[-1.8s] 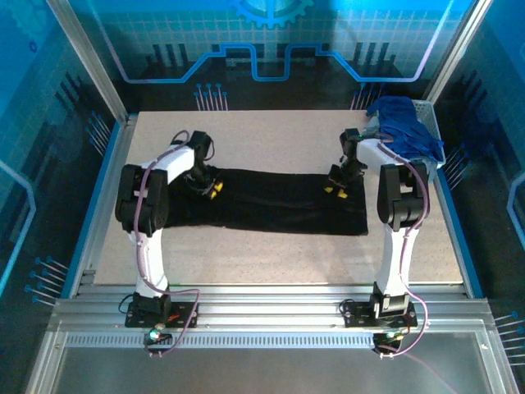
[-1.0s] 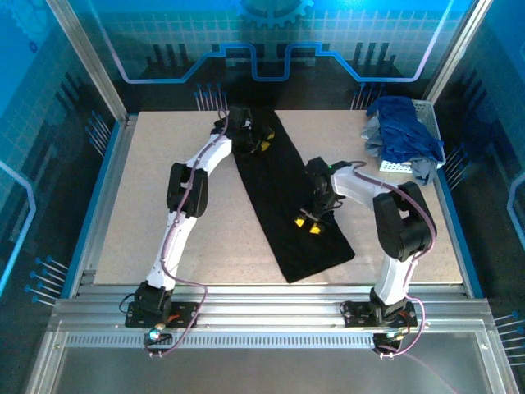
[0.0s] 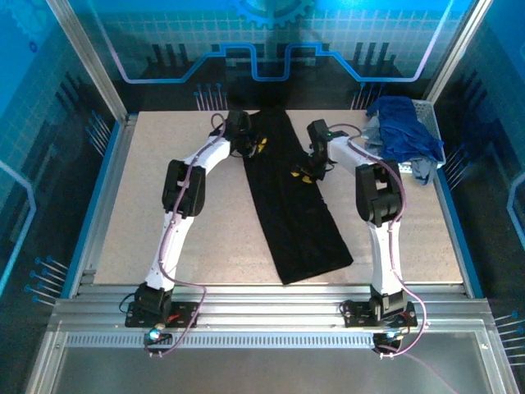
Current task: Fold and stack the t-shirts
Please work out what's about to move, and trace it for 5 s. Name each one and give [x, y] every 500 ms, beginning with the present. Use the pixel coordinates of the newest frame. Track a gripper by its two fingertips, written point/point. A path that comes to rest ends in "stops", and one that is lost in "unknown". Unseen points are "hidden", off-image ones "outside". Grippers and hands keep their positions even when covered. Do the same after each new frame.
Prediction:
black t-shirt with floral print: [292, 199] [289, 195] [288, 195] [288, 195] [288, 195] [288, 195] [288, 195] [284, 199] [282, 196] [282, 179] [281, 170]
robot's left gripper: [262, 147]/[264, 143] [276, 140]/[278, 134] [251, 150]/[257, 139] [243, 272]/[254, 264] [256, 277]/[264, 272] [259, 275]/[260, 275] [259, 275]/[259, 275] [252, 276]/[252, 276] [251, 272]/[251, 272] [256, 208]/[256, 208] [255, 177]/[255, 177]
robot's right gripper: [295, 175]/[303, 180] [299, 177]/[307, 183] [308, 168]/[319, 176] [324, 242]/[338, 250] [330, 258]/[344, 266] [325, 267]/[336, 274] [324, 270]/[333, 275] [324, 271]/[324, 271] [320, 272]/[320, 272] [315, 209]/[315, 209] [305, 171]/[306, 171]

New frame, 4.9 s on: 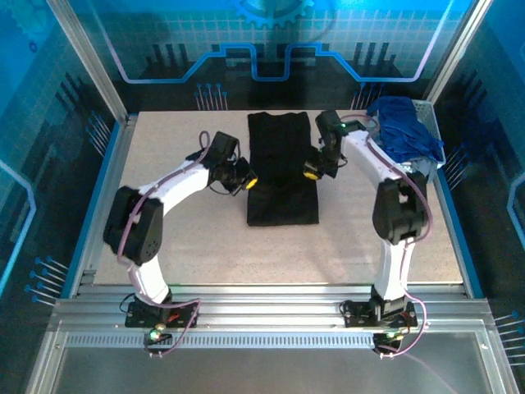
black t-shirt with floral print: [281, 171] [281, 169] [281, 168] [281, 168] [281, 163] [284, 198] [282, 206] [281, 213] [280, 209] [278, 205] [271, 200]
robot's left gripper: [254, 182]/[254, 182] [247, 177]/[256, 167] [241, 230]/[249, 219] [249, 230]/[255, 220] [259, 211]/[259, 211] [254, 243]/[255, 243] [245, 259]/[245, 259] [244, 209]/[244, 209] [245, 176]/[249, 167] [258, 194]/[262, 189] [253, 191]/[255, 187]
robot's right gripper: [308, 176]/[309, 176] [301, 164]/[314, 171] [312, 207]/[326, 217] [309, 215]/[319, 223] [312, 208]/[312, 209] [312, 241]/[313, 242] [324, 265]/[325, 265] [322, 213]/[323, 213] [304, 170]/[315, 180] [307, 192]/[312, 196] [300, 192]/[304, 194]

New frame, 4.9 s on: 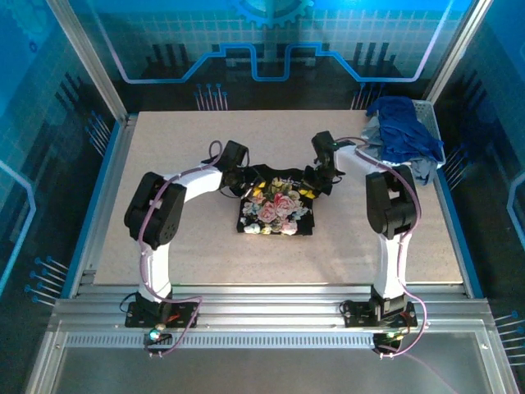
black t-shirt with floral print: [276, 202] [248, 194] [231, 190] [231, 190] [231, 189] [231, 188] [217, 179] [185, 158] [168, 139] stops
robot's left gripper: [259, 190]/[262, 186] [221, 177]/[224, 173] [215, 184]/[221, 170] [236, 219]/[236, 204] [238, 218]/[238, 202] [235, 227]/[236, 209] [238, 207]/[238, 205] [196, 184]/[196, 183] [170, 155]/[170, 154] [170, 155]/[170, 155] [164, 168]/[168, 152]
robot's right gripper: [302, 193]/[306, 195] [272, 184]/[276, 186] [255, 170]/[266, 177] [283, 168]/[291, 178] [288, 172]/[296, 182] [288, 175]/[297, 185] [290, 179]/[298, 189] [290, 180]/[298, 191] [290, 181]/[299, 191] [287, 181]/[296, 192] [288, 172]/[297, 181]

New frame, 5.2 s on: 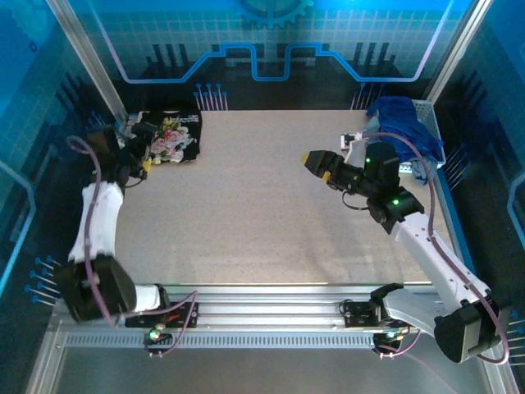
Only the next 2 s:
robot's left gripper: [148, 160]/[154, 133] [143, 195]/[160, 169] [153, 214]/[181, 205] [158, 192]/[185, 186] [163, 185]/[190, 181]
robot's right gripper: [303, 158]/[312, 166] [329, 164]/[353, 175] [355, 210]/[386, 212] [352, 189]/[380, 191] [345, 184]/[373, 183]

